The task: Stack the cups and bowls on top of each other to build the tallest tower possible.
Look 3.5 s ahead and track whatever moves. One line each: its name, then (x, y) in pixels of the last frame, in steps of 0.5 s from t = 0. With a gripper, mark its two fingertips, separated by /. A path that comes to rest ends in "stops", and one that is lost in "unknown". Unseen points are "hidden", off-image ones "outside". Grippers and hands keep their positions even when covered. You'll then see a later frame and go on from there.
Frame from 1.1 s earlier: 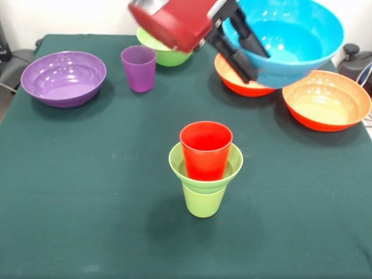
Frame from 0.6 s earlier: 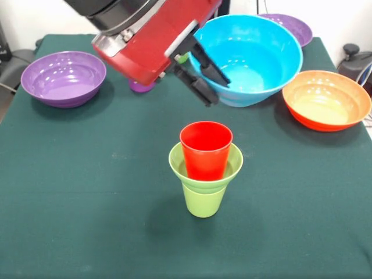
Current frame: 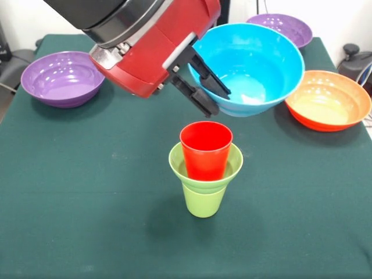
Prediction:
blue bowl: (246, 69) (273, 67) (283, 71) (282, 80) (284, 84) (286, 77) (283, 73) (274, 75)
gripper: (224, 101)/(224, 101) (252, 100)/(252, 100) (262, 104)/(262, 104) (261, 114)/(261, 114) (261, 119)/(261, 119) (267, 110)/(267, 110) (268, 105)/(268, 105) (259, 105)/(259, 105)

